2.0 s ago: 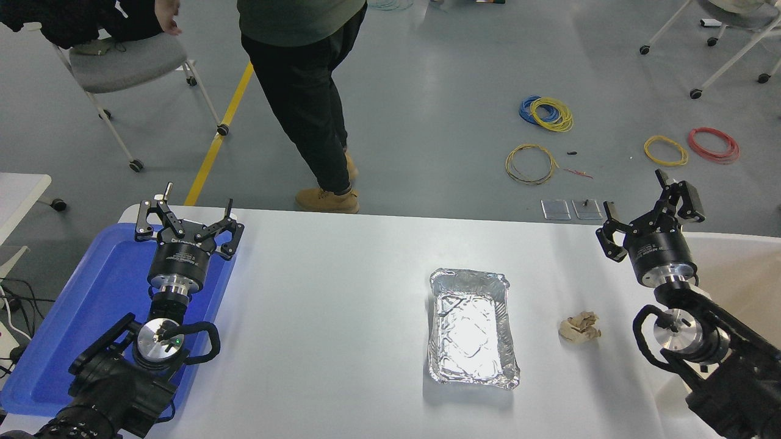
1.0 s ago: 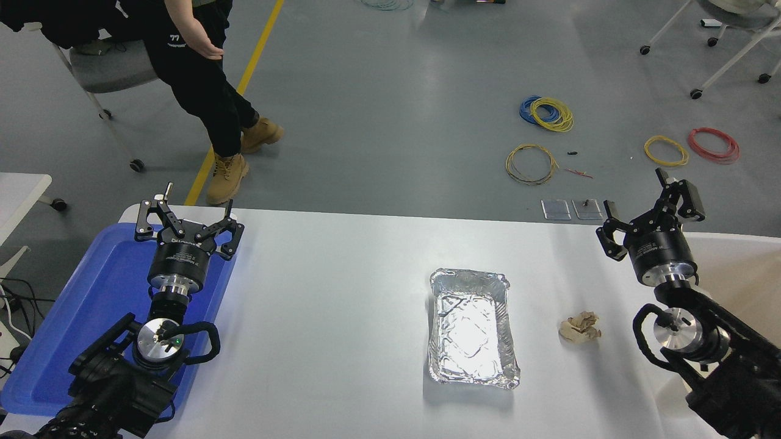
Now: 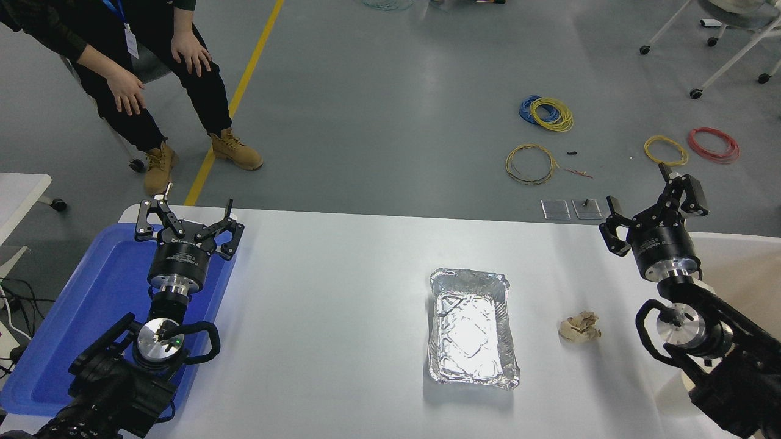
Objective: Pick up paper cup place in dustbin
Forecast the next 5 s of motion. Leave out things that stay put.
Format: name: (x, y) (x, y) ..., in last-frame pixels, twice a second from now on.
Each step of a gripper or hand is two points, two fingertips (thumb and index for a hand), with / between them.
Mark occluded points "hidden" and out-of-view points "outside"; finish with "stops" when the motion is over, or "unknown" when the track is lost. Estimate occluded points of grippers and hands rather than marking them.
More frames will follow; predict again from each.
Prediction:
left hand: (143, 88)/(144, 107) (163, 84)/(169, 99) (105, 64)/(112, 76) (100, 72)/(103, 91) (109, 75)/(109, 93) (106, 79)/(109, 95) (110, 81)/(109, 95) (109, 81)/(110, 95) (112, 82)/(109, 95) (107, 80)/(109, 95) (105, 79)/(109, 95)
right hand: (174, 59)/(190, 72) (168, 51)/(182, 65) (133, 62)/(139, 72) (106, 69)/(105, 78) (112, 75)/(115, 84) (121, 79)/(127, 93) (117, 79)/(124, 92) (112, 83)/(123, 91) (117, 84)/(125, 93) stops
robot's right gripper: (656, 164)/(608, 194) (681, 143)/(637, 180) (659, 148)/(647, 194) (681, 185)/(710, 223) (687, 213)/(740, 233) (725, 280)/outside (765, 329)/outside (751, 374)/outside (742, 398)/outside (727, 393)/outside (724, 398)/(757, 402)

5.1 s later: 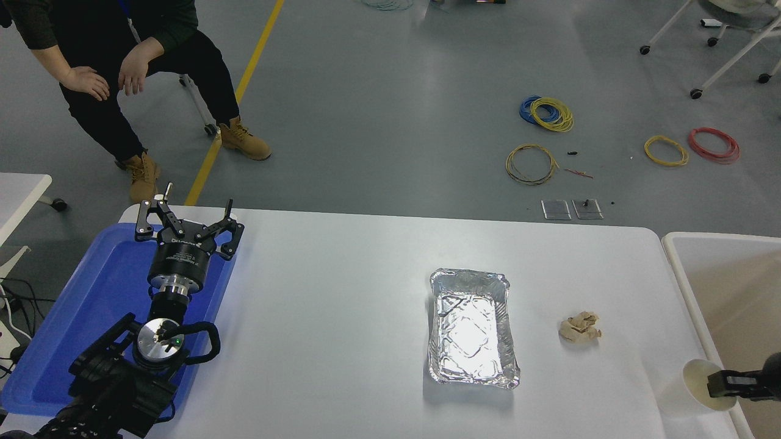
white paper cup: (697, 389) (706, 387) (697, 348) (693, 276) (694, 223) (699, 197) (740, 187) (780, 178) hidden hidden hidden
robot's right gripper: (727, 399)/(740, 400) (725, 398)/(725, 398) (715, 361)/(715, 361) (710, 288)/(710, 288) (709, 225)/(709, 225) (713, 208)/(713, 208) (767, 200)/(767, 200) outside outside outside outside

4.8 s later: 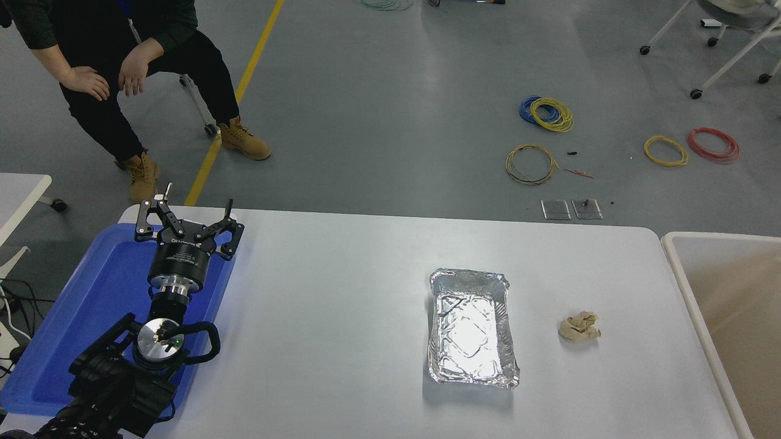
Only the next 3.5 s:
robot's right gripper: outside outside (780, 318)/outside (732, 219)/outside (671, 149)/(725, 165) (611, 175)/(665, 184) (577, 231)/(634, 238) (572, 265)/(632, 269)

